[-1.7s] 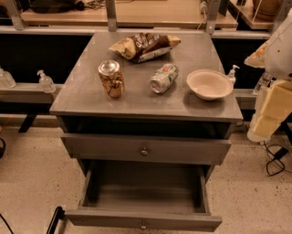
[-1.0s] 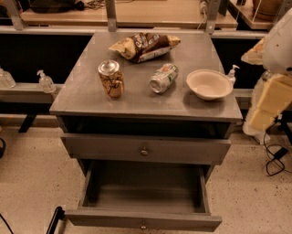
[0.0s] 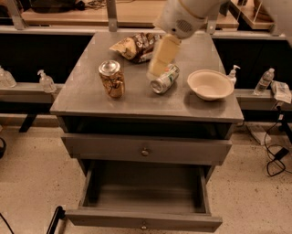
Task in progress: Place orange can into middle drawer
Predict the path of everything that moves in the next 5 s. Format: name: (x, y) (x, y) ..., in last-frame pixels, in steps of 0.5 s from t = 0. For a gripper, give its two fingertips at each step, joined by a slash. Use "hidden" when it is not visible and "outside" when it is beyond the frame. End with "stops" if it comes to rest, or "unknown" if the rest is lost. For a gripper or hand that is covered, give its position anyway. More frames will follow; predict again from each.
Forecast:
orange can: (112, 79) (112, 79) (112, 79) (112, 79) (112, 78) (112, 76) (113, 73) (116, 72) (120, 76) (120, 95) (125, 114)
robot gripper: (152, 77)/(154, 24) (120, 75)/(126, 26) (104, 80)/(113, 35) (102, 90)/(111, 45) (103, 89)/(110, 53) (105, 83)/(109, 59) (107, 78)/(109, 58) (110, 77)/(111, 57) (114, 81)/(115, 61) (114, 101)/(115, 79) (119, 120)/(120, 97)

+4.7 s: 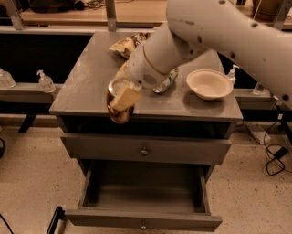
orange can: (120, 101) (127, 120) (134, 139) (145, 162) (150, 171) (148, 175) (151, 178) (155, 182) (156, 187) (158, 190) (159, 191)
robot gripper: (114, 107)/(115, 85) (122, 126)/(123, 103) (129, 144)/(131, 121) (140, 166)/(142, 143) (145, 175)/(147, 153) (145, 178)/(148, 159) (149, 182)/(153, 163) (154, 187)/(159, 169) (155, 191)/(160, 175) (156, 194)/(162, 179) (156, 194)/(163, 180)

